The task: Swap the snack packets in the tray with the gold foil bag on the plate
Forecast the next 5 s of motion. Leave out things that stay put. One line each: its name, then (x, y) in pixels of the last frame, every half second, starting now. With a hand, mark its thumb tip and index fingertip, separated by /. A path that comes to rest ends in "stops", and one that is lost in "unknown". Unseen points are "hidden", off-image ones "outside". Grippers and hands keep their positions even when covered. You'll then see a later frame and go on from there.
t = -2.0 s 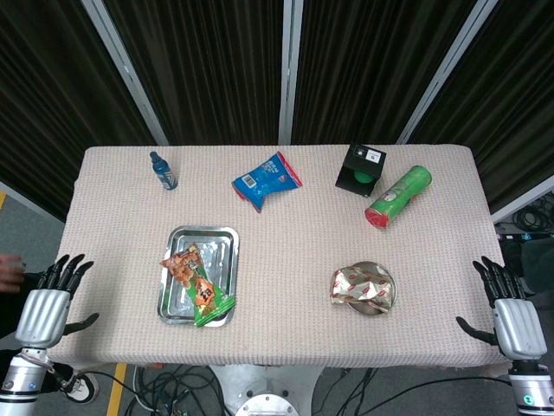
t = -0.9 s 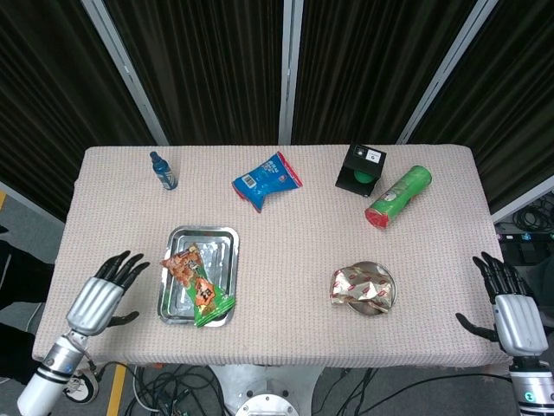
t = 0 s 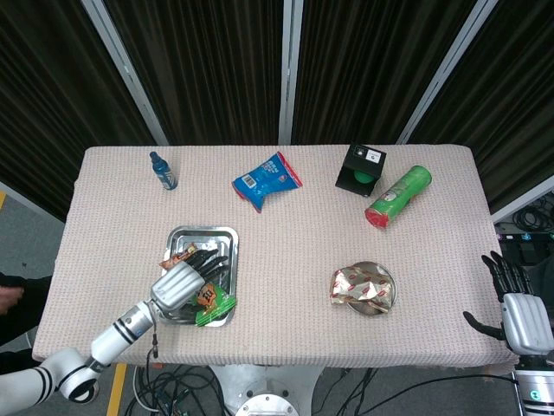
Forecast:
green and orange snack packet: (198, 285) (197, 276) (190, 283) (208, 270) (256, 250) (287, 236) (289, 242) stops
left robot hand: (210, 307)/(229, 268) (201, 299)/(218, 276) (203, 296)/(215, 276) (221, 284)/(230, 263) (265, 263)/(277, 242) (296, 250)/(308, 229) (287, 243)/(313, 209) (217, 252)/(240, 210) (130, 294)/(129, 244) (107, 309)/(98, 258) (99, 314)/(87, 263)
right robot hand: (464, 312)/(482, 256) (463, 312)/(482, 257) (464, 311)/(482, 257) (467, 312)/(485, 258) (470, 312)/(490, 258) (474, 312)/(495, 258) (472, 312)/(493, 258) (441, 314)/(450, 259) (396, 310)/(393, 257) (370, 308)/(362, 260) (362, 301)/(355, 272)
bystander's human hand: (22, 289)/(17, 300) (4, 265)/(9, 279) outside (19, 232)/(14, 242) outside outside (15, 241)/(15, 253) outside outside outside outside

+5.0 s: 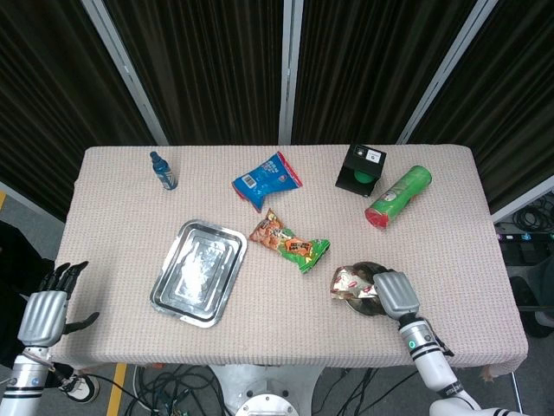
green and orange snack packet: (289, 242) (289, 242) (289, 241) (289, 241) (289, 241) (287, 242) (286, 241) (299, 243) (350, 261) (364, 284) (368, 287)
gold foil bag: (358, 285) (338, 285) (284, 289) (272, 293) stops
left robot hand: (99, 314)/(87, 263) (94, 313)/(80, 262) (85, 313)/(70, 262) (82, 315)/(66, 265) (82, 316)/(65, 266) (83, 317)/(65, 265) (80, 318)/(62, 266) (83, 320)/(67, 270) (93, 316)/(78, 265) (96, 316)/(82, 266) (118, 315)/(110, 265)
right robot hand: (362, 301)/(355, 272) (346, 299)/(337, 270) (293, 301)/(280, 273) (282, 301)/(263, 259) (297, 285)/(279, 231) (306, 261)/(295, 207) (296, 259)/(289, 214) (302, 252)/(299, 230) (356, 274)/(351, 250) (370, 296)/(366, 272) (386, 294)/(383, 239)
bystander's human hand: outside outside (10, 242)/(8, 250) outside outside (2, 205)/(4, 214) outside outside outside outside outside

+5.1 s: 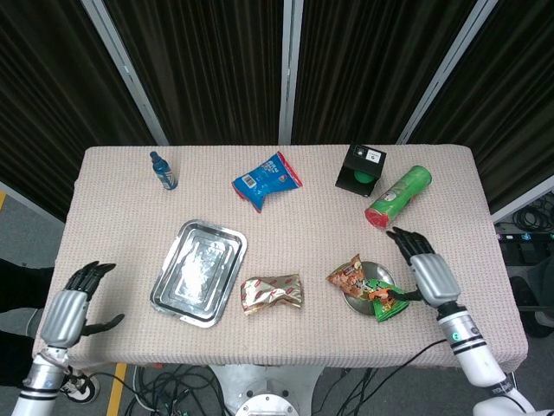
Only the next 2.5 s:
gold foil bag: (272, 293) (272, 293) (272, 293) (271, 293) (269, 292) (218, 263)
left robot hand: (123, 315)/(115, 265) (201, 320)/(210, 270) (256, 320)/(274, 272) (270, 315)/(288, 273) (267, 302)/(277, 278) (214, 276)/(222, 250)
right robot hand: (389, 293)/(387, 232) (438, 264)/(464, 201) (466, 260)/(503, 200) (471, 261)/(508, 202) (465, 264)/(501, 206) (459, 264)/(492, 206)

